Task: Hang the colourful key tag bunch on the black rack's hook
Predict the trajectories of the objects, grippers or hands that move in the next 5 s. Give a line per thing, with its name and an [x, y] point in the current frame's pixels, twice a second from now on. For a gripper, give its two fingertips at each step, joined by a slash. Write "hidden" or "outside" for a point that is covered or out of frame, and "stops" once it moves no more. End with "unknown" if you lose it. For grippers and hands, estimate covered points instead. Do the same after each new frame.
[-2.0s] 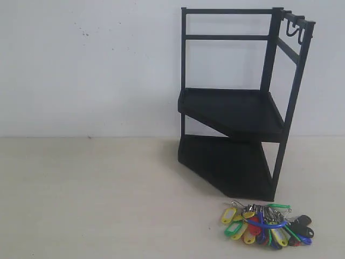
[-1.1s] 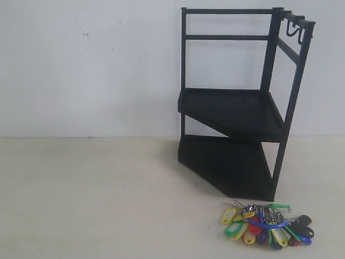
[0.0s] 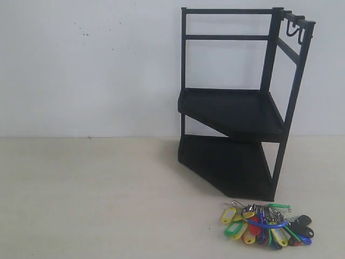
colourful key tag bunch: [267, 226] [267, 226] [267, 226] [267, 226] [270, 225] [265, 192] [251, 135] [255, 115] hidden hidden hidden
robot's right gripper: outside [310, 187]/[310, 186] [279, 215]/[278, 197] [283, 239]/[281, 214] [276, 238]/[274, 214] [263, 203]/[265, 201] [268, 71]/[271, 71] [288, 82]/[291, 80] [322, 91]/[325, 90] outside outside

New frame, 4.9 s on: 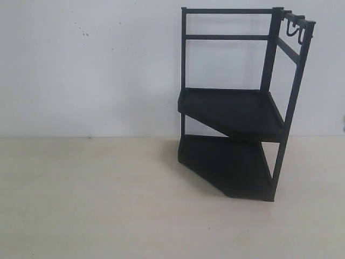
colourful key tag bunch: hidden hidden [340, 82] [320, 71] [315, 81] [313, 88] [301, 93] [292, 93] [290, 92] stops
robot's right gripper: outside outside outside [326, 35]/[328, 34] [319, 50]/[322, 49] [317, 52]/[319, 51] [336, 41]/[337, 41] outside outside outside outside

